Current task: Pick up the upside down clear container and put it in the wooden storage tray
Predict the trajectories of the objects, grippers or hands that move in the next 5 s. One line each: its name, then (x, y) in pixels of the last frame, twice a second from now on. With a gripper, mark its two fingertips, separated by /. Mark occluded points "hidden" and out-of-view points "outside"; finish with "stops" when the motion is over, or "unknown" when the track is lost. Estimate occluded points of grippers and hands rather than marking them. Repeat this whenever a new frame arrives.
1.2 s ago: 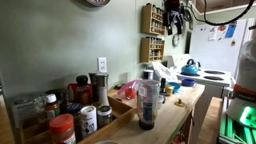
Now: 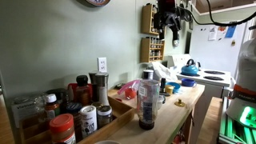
clear plastic bottle with dark cap: (148, 104) (148, 104) (148, 104) (148, 104) (148, 104) (148, 104) (148, 104) (149, 105) (150, 105) (145, 91) (139, 79)
gripper: (175, 40)/(163, 40) (173, 56)/(158, 55) (172, 58)/(159, 58) (163, 67)/(156, 71) (150, 74)/(143, 81) (145, 77)/(138, 84) (147, 78)/(140, 85) (151, 83)/(145, 90) (152, 85)/(146, 92) (152, 78)/(145, 83) (144, 58)/(136, 60)

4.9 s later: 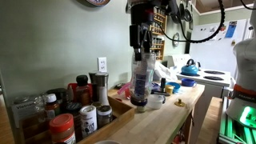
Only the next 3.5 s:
clear plastic bottle with dark cap: (142, 78) (126, 82) (117, 88) (117, 89) (119, 93) (117, 96) stops
gripper: (146, 59)/(139, 61) (130, 63)/(121, 68) (121, 70)/(111, 75) (121, 71)/(111, 77) (122, 74)/(113, 81) (121, 77)/(110, 83) (121, 78)/(110, 84) (120, 76)/(108, 83)

